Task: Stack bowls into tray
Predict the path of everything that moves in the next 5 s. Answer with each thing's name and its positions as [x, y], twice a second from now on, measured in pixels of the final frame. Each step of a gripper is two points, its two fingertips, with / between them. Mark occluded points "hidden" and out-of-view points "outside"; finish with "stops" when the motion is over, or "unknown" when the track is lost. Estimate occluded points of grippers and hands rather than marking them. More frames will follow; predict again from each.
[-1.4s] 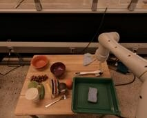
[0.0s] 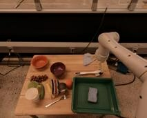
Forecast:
robot's right gripper: [100, 73]/[91, 62] [100, 73]/[91, 62] [100, 73]/[91, 62] [96, 72]/[85, 62] [81, 73]/[70, 63] [72, 75]/[62, 66] [69, 78]/[59, 69] [68, 78]/[57, 70] [68, 79]/[57, 71] [67, 80]/[58, 73] [62, 76]/[60, 75]

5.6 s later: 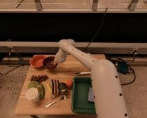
dark purple bowl: [50, 63] [48, 58] [45, 55] [40, 55] [37, 56] [37, 58] [38, 60] [39, 61] [39, 61] [39, 60] [38, 59]
robot's right gripper: [56, 68]/[55, 68] [53, 63]/[52, 63] [52, 60]/[51, 60] [47, 60]/[46, 60] [47, 63]/[40, 59] [48, 65]/[36, 58] [48, 65]/[36, 58] [48, 66]/[36, 58] [48, 67]/[37, 60] [47, 68]/[38, 61] [44, 66]/[41, 64]

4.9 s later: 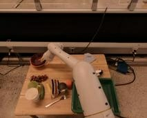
dark purple bowl: [38, 60] [38, 58] [36, 53] [38, 54] [46, 58] [56, 62] [66, 67] [74, 76] [82, 82] [84, 83] [84, 86]
orange bowl: [39, 61] [38, 59] [36, 55] [37, 56] [46, 60] [56, 64] [66, 68] [74, 79] [82, 84] [83, 84] [83, 87]
robot's right gripper: [45, 66]/[41, 63] [43, 65]/[42, 64] [42, 60]/[41, 59] [43, 61]/[42, 60] [53, 65]/[52, 65] [64, 70]/[64, 69] [72, 75]/[71, 74] [80, 87]/[79, 86] [86, 92]/[85, 91] [87, 93]/[86, 91] [88, 100]/[83, 88]

